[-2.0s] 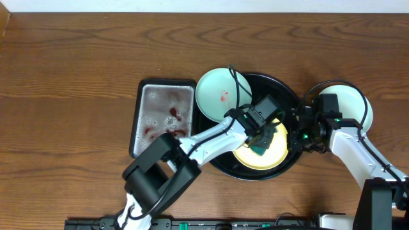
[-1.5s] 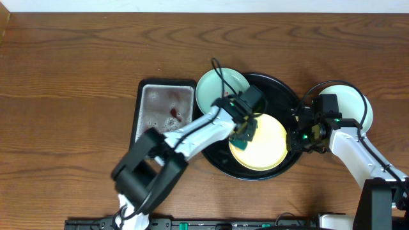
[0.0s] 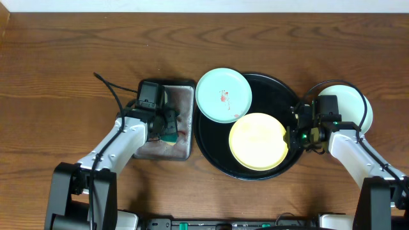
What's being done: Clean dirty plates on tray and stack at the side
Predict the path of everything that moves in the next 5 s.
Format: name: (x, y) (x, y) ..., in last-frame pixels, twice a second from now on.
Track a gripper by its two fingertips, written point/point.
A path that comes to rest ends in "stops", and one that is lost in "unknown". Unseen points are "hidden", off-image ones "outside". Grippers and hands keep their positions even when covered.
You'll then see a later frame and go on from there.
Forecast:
yellow plate: (259, 141) (259, 141) (259, 141) (259, 141) (259, 141) (260, 139) (262, 135) (270, 124) (269, 114) (269, 103) (278, 94)
robot's left gripper: (168, 123)/(171, 122) (162, 116)/(178, 115) (172, 116)/(173, 116) (160, 119)/(179, 118) (163, 130)/(173, 129) (161, 130)/(176, 129) (161, 131)/(180, 130) stops
robot's right gripper: (285, 138)/(288, 138) (285, 138)/(288, 139) (285, 138)/(288, 139) (285, 139)/(288, 139) (285, 139)/(288, 139) (286, 139)/(286, 139) (289, 133)/(289, 133) (303, 120)/(303, 120) (295, 103)/(295, 103) (288, 92)/(288, 92) (296, 89)/(296, 89)

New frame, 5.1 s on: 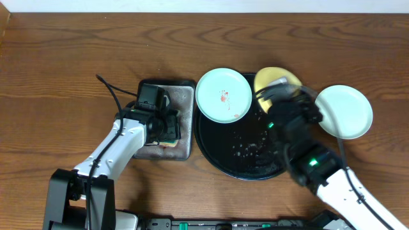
yellow plate: (279, 93) (310, 100) (330, 107) (344, 112) stops
robot's right gripper: (301, 90)/(301, 90) (348, 109)/(348, 109) (361, 119)/(363, 124) (321, 93)/(330, 101) (272, 81)/(288, 80) (242, 88)/(253, 84) (243, 89)/(248, 86) (246, 90)/(248, 89) (247, 90)/(249, 90) (248, 92)/(248, 92) (249, 93)/(249, 93)

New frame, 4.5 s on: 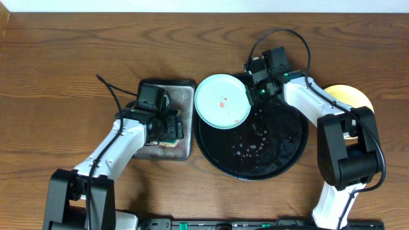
green and yellow sponge: (169, 128) (169, 128) (169, 128) (169, 128) (169, 128) (169, 128) (169, 128) (169, 128) (169, 128) (168, 119) (162, 98)
mint green plate: (222, 102) (223, 102) (223, 103) (238, 114) (242, 123) stops
robot's left gripper: (159, 131)/(183, 129) (159, 131)/(183, 129) (159, 131)/(183, 129) (159, 131)/(183, 129) (160, 127)/(184, 125) (159, 126)/(174, 125) (164, 123)/(173, 123) (165, 122)/(171, 122) (164, 125)/(175, 124) (169, 118)/(171, 118) (162, 96)/(163, 96)
robot's right gripper: (248, 92)/(248, 92) (249, 93)/(249, 93) (249, 94)/(249, 94) (266, 106)/(266, 106) (268, 122)/(273, 121) stops

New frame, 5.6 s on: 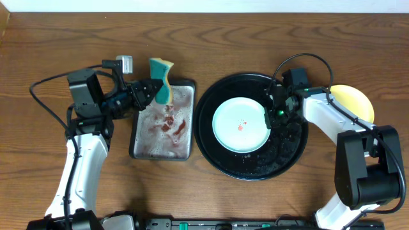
green and yellow sponge: (161, 81) (161, 76) (160, 84) (169, 116) (205, 115) (236, 117) (245, 125) (233, 117) (234, 124) (199, 111) (173, 116)
mint green plate: (241, 125) (241, 125) (241, 125) (241, 125) (241, 125) (241, 125) (241, 125) (241, 125) (241, 125) (243, 123) (252, 112)
robot's left gripper: (161, 80)/(162, 80) (161, 76)/(162, 76) (160, 83)/(161, 84) (168, 113)/(169, 113) (185, 99)/(187, 100) (246, 116)/(248, 116) (245, 127)/(247, 128) (239, 112)/(241, 113) (237, 125)/(238, 125) (196, 104)/(198, 104) (171, 113)/(173, 113)
robot's right gripper: (267, 121)/(267, 121) (267, 121)/(267, 121) (267, 121)/(267, 121) (267, 121)/(267, 121) (267, 121)/(267, 121) (267, 122)/(267, 122) (267, 122)/(267, 122) (267, 122)/(267, 122) (267, 123)/(267, 123) (267, 122)/(267, 122) (285, 101)/(285, 101)

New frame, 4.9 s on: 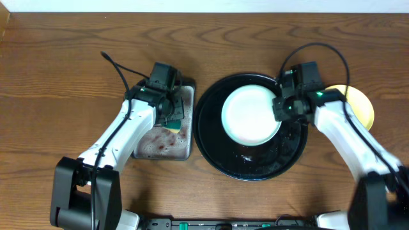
mint green plate: (252, 115) (255, 100) (258, 86) (262, 79) (306, 87) (325, 95) (336, 102) (342, 107) stops
robot's left gripper: (173, 111)/(175, 111) (163, 114)/(178, 112) (162, 114)/(179, 112) (162, 114)/(179, 112) (157, 118)/(177, 115) (151, 116)/(171, 113) (145, 123)/(169, 118) (137, 130)/(163, 128) (126, 143)/(155, 144) stops
robot's right gripper: (279, 107)/(279, 107) (296, 89)/(296, 89) (284, 81)/(284, 81) (288, 77)/(288, 77) (336, 92)/(336, 92) (365, 120)/(365, 120) (328, 111)/(349, 130) (310, 110)/(341, 117) (309, 125)/(344, 124) (310, 133)/(345, 133) (307, 123)/(347, 114)

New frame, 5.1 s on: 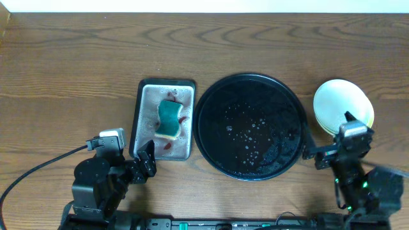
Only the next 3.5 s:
robot's left gripper: (126, 144)/(155, 144) (126, 144)/(155, 144) (126, 144)/(155, 144) (125, 145)/(154, 146) (121, 129)/(151, 134) (125, 129)/(154, 134) stops
robot's right gripper: (304, 124)/(344, 114) (291, 133)/(327, 125) stops

